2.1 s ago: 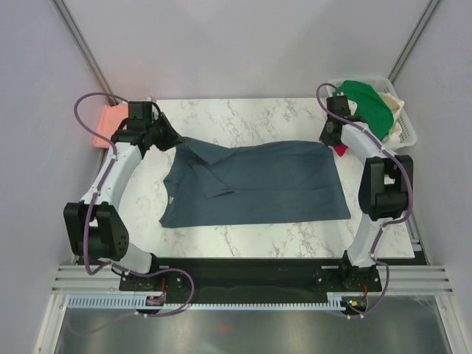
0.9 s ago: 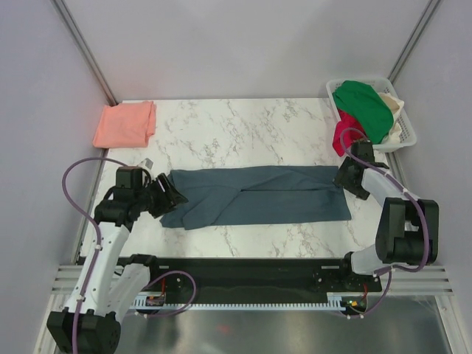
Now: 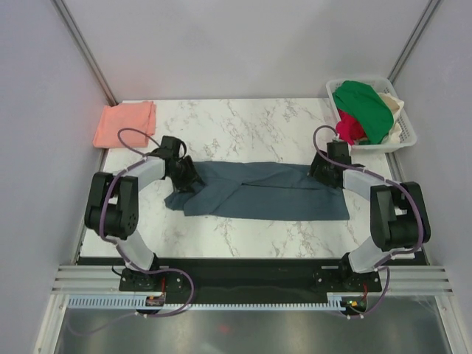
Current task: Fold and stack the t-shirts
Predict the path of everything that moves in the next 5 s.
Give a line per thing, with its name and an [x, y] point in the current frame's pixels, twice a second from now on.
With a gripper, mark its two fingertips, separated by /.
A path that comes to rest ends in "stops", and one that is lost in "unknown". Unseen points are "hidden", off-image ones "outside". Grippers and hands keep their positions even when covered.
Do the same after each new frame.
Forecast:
blue-grey t-shirt: [255, 191] [234, 194] [220, 197] [221, 196] [223, 174] [224, 159] [224, 159] [224, 159] [228, 164] [236, 172] [236, 173]
robot's left gripper: [193, 190]/[203, 183] [226, 127]/[236, 121] [216, 105]/[234, 98] [179, 178]/[199, 173] [176, 190]/[196, 188] [178, 190]/[197, 189] [176, 190]/[196, 188] [176, 190]/[196, 188] [177, 195]/[196, 192] [195, 247]/[213, 243] [205, 243]/[219, 239]
robot's right gripper: [307, 176]/[322, 183] [221, 237]/[239, 239] [225, 198]/[248, 201] [218, 165]/[238, 168] [214, 139]/[232, 143] [226, 128]/[242, 130] [240, 163]/[254, 163] [247, 221]/[257, 221] [258, 222]/[258, 222] [272, 229]/[272, 229] [273, 233]/[273, 233]

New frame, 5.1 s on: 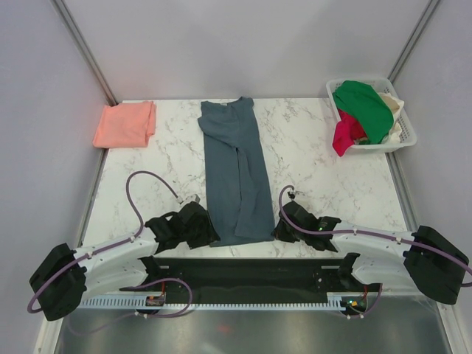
blue-grey t-shirt: [236, 173] [237, 177] [234, 164] [234, 153] [234, 150] [235, 150] [235, 150] [235, 146] stops
robot's left gripper: [208, 242]/[219, 238] [212, 240]/[212, 240] [208, 213]/[208, 213] [199, 169]/[199, 169] [206, 148]/[206, 148] [191, 147]/[206, 138] [214, 158]/[221, 156] [221, 161]/[226, 160] [199, 116]/[213, 109] [196, 184]/[210, 177] [199, 188]/[213, 180]
robot's right gripper: [273, 234]/[273, 234] [273, 239]/[273, 239] [266, 205]/[266, 205] [267, 161]/[267, 161] [266, 148]/[266, 148] [262, 136]/[278, 139] [260, 146]/[267, 147] [250, 156]/[253, 156] [262, 106]/[277, 111] [264, 171]/[279, 176] [261, 178]/[267, 181]

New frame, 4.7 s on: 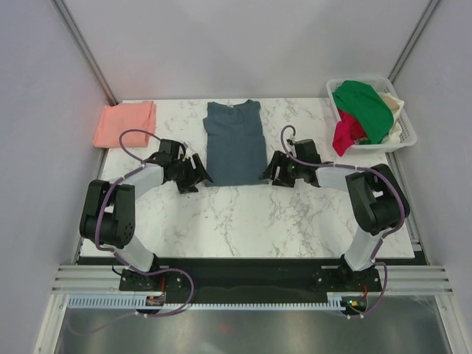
blue-grey t-shirt: [235, 145] [235, 145] [236, 148] [240, 169] [240, 199] [240, 196] [237, 188] [237, 178] [237, 178] [237, 178] [230, 167]
robot's left gripper: [198, 189]/[212, 182] [200, 187]/[213, 179] [209, 183]/[210, 183] [220, 201]/[220, 201] [210, 222]/[210, 222] [208, 205]/[208, 205] [200, 169]/[200, 169] [193, 168]/[209, 159] [187, 181]/[204, 171] [206, 169]/[213, 165] [206, 151]/[206, 151]
robot's right gripper: [261, 179]/[273, 184] [264, 182]/[264, 182] [264, 182]/[264, 182] [281, 198]/[281, 198] [290, 214]/[290, 214] [281, 189]/[281, 189] [265, 156]/[265, 156] [258, 142]/[275, 148] [280, 173]/[300, 179] [278, 207]/[294, 212] [269, 214]/[284, 215]

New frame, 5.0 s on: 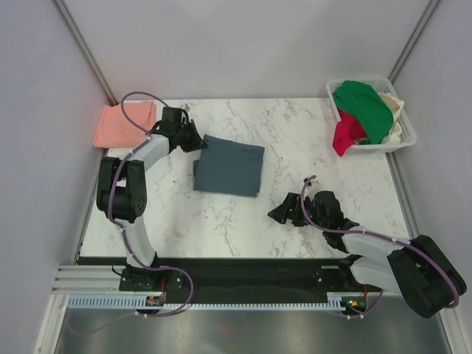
blue-grey t-shirt: [229, 167] [185, 147] [154, 121] [140, 118] [136, 117] [128, 125] [128, 125] [128, 125] [128, 124] [135, 122] [156, 128]
folded salmon-pink t-shirt: [125, 125] [125, 125] [125, 125] [125, 125] [125, 125] [125, 125] [125, 125] [125, 125] [125, 124] [133, 124] [152, 128]
robot's left gripper: [205, 146]/[205, 146] [165, 125]/[165, 125] [138, 95]/[138, 95] [127, 92]/[127, 92] [113, 93]/[114, 93] [95, 114]/[116, 109] [119, 90]/[143, 86] [138, 160]/[152, 144] [141, 146]/[153, 132] [151, 135]/[151, 135] [182, 140]/[185, 137]

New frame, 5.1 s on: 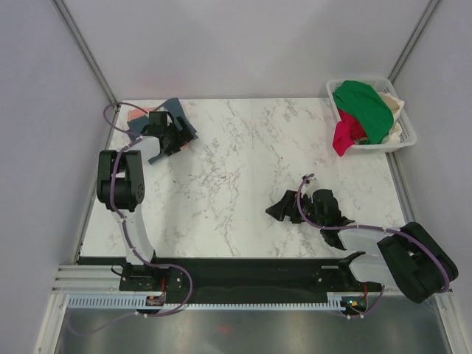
blue-grey t-shirt: [162, 129] [162, 129] [162, 129] [162, 126] [160, 116] [156, 125] stops
robot's left gripper: [180, 148]/[195, 137] [152, 149]/[168, 135] [149, 172]/[160, 156] [152, 155]/[155, 151] [141, 115]/[141, 115] [128, 143]/[139, 129] [133, 104]/[147, 91] [170, 112]/[182, 102] [166, 96]/[180, 87] [164, 135]/[174, 124] [142, 102]/[158, 90]

